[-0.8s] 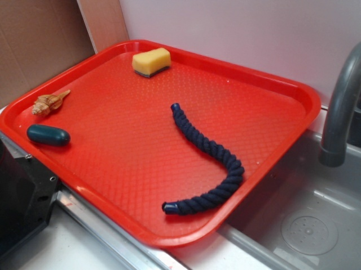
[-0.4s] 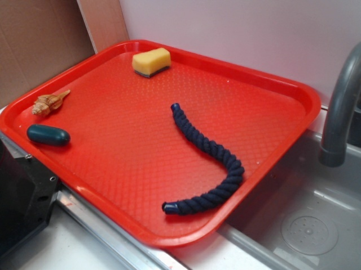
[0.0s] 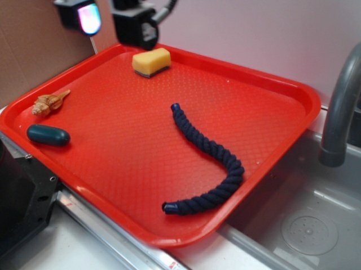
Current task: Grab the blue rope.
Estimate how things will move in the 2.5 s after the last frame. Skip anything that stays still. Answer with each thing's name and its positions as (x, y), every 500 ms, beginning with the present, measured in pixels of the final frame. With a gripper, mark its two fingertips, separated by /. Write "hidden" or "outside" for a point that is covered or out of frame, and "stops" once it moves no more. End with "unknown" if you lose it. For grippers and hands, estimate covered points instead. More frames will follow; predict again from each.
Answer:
dark blue rope: (223, 156) (223, 156) (223, 156) (224, 155) (221, 156) (185, 113)
robot's right gripper: (107, 40)/(150, 49) (138, 46)/(179, 60) (153, 111)/(204, 111) (194, 147)/(241, 145) (206, 143)/(232, 145) (169, 57)/(182, 61)

